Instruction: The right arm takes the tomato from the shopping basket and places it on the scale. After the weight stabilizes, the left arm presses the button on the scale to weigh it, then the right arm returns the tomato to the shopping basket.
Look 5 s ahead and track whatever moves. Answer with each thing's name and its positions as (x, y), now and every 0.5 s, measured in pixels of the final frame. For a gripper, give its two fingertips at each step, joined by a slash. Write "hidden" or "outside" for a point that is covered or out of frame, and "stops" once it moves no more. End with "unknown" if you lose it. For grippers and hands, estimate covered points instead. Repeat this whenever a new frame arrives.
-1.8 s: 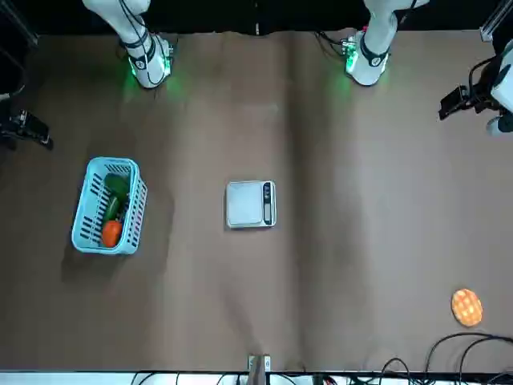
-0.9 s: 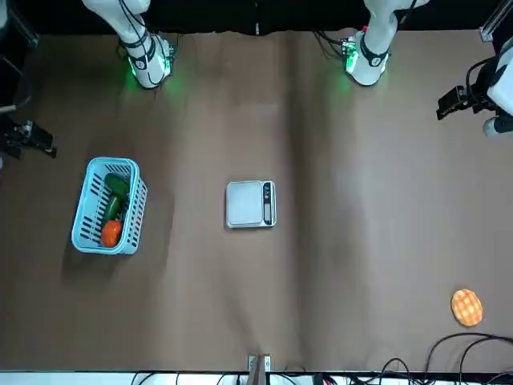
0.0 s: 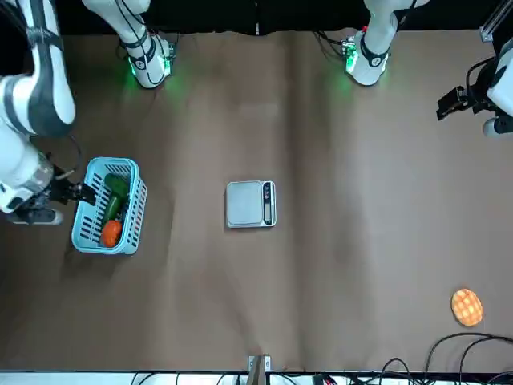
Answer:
red tomato: (111, 233) (111, 233) (111, 233) (111, 233) (111, 233) (111, 233) (109, 233) (101, 227) (115, 212) (153, 203) (188, 200)
left gripper: (95, 201)/(93, 204) (110, 213)/(108, 216) (116, 225)/(111, 229) (120, 232)/(111, 235) (120, 235)/(111, 238) (120, 234)/(111, 238) (118, 233)/(109, 238) (110, 224)/(102, 231) (124, 205)/(117, 215) (161, 193)/(154, 204) (194, 191)/(188, 202)

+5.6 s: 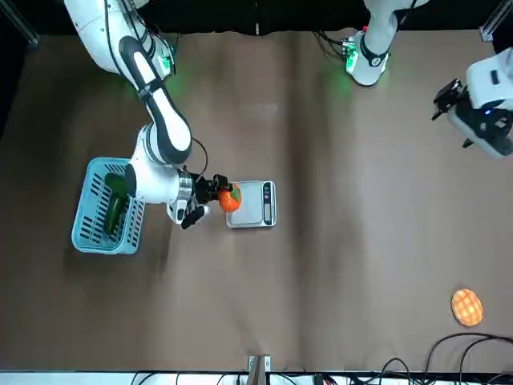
left gripper: (233, 188)/(228, 199) (238, 189)/(232, 200) (242, 191)/(236, 201) (239, 192)/(233, 203) (231, 196)/(221, 211) (222, 206)/(208, 222) (182, 195)/(169, 205) (134, 178)/(124, 181) (102, 159)/(97, 157) (77, 161)/(74, 161) (68, 164)/(64, 163)
right gripper: (432, 119)/(434, 120) (425, 123)/(427, 124) (418, 127)/(420, 128) (424, 163)/(427, 164) (421, 174)/(424, 175) (417, 179)/(420, 180) (412, 180)/(416, 181) (408, 180)/(411, 181) (403, 181)/(406, 182) (397, 180)/(400, 181) (393, 180)/(396, 182)

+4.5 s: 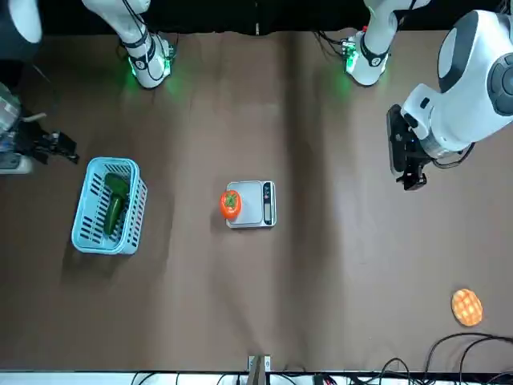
left gripper: (78, 161)/(75, 160) (69, 163)/(65, 163) stops
right gripper: (397, 180)/(400, 181) (393, 180)/(396, 182) (384, 182)/(388, 183) (365, 185)/(368, 186) (337, 187)/(340, 189) (310, 190)/(312, 192) (291, 199)/(293, 200) (277, 200)/(280, 201) (271, 199)/(273, 200) (267, 197)/(269, 198) (267, 196)/(269, 197)

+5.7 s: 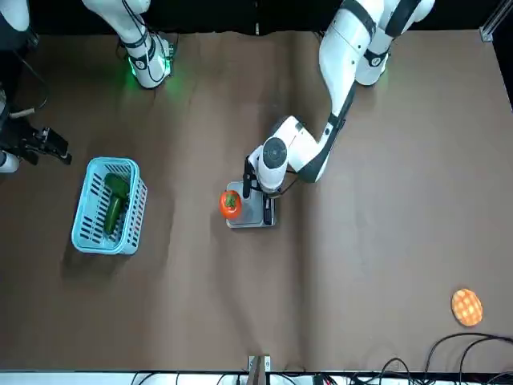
left gripper: (71, 163)/(67, 163) (71, 163)/(67, 163) (71, 163)/(67, 163) (71, 163)/(67, 163) (75, 163)/(71, 163) (80, 163)/(76, 162) (123, 171)/(115, 174) (197, 187)/(181, 197) (216, 198)/(205, 212) (223, 199)/(215, 213) (227, 198)/(221, 212)
right gripper: (266, 195)/(269, 196) (266, 196)/(269, 196) (266, 196)/(269, 197) (280, 217)/(282, 218) (318, 195)/(320, 196) (357, 171)/(360, 172) (385, 162)/(388, 163) (401, 165)/(403, 167) (416, 163)/(418, 165) (425, 158)/(427, 160) (432, 151)/(434, 153)

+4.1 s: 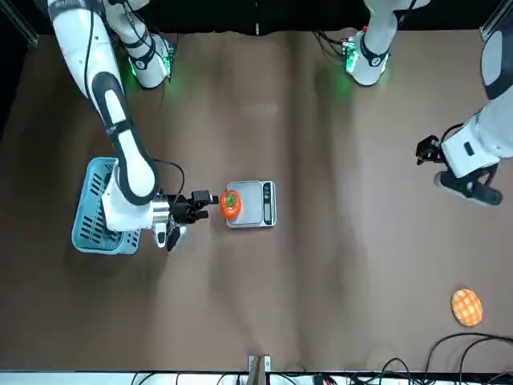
red tomato: (230, 205) (230, 205) (230, 205) (230, 205) (225, 207) (218, 211) (210, 214) (152, 201) (114, 202) (103, 207) (106, 211)
left gripper: (219, 200)/(208, 214) (224, 199)/(216, 213) (228, 198)/(221, 212) (231, 196)/(226, 210) (227, 199)/(222, 211) (220, 203)/(214, 214) (212, 208)/(206, 217) (158, 196)/(149, 203) (120, 196)/(113, 203) (111, 201)/(104, 208) (114, 205)/(107, 212)
right gripper: (418, 163)/(420, 164) (426, 157)/(428, 159) (432, 150)/(435, 151) (438, 144)/(440, 146) (439, 141)/(441, 142) (437, 137)/(439, 139) (434, 134)/(437, 136) (438, 133)/(440, 134) (438, 130)/(441, 132) (434, 130)/(436, 132) (431, 130)/(434, 132)

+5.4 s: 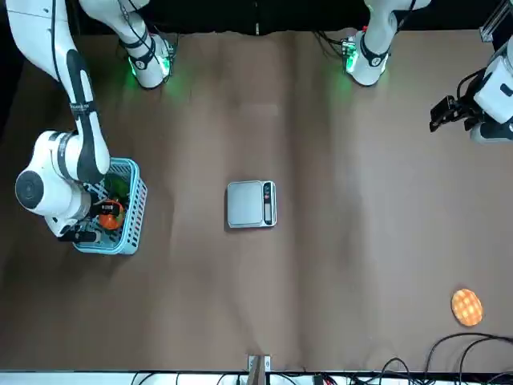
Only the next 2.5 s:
red tomato: (111, 214) (111, 214) (114, 227) (112, 233) stops
left gripper: (119, 209)/(111, 216) (120, 209)/(112, 216) (123, 209)/(110, 215) (101, 198)/(93, 201) (75, 174)/(71, 174) (62, 160)/(58, 160)

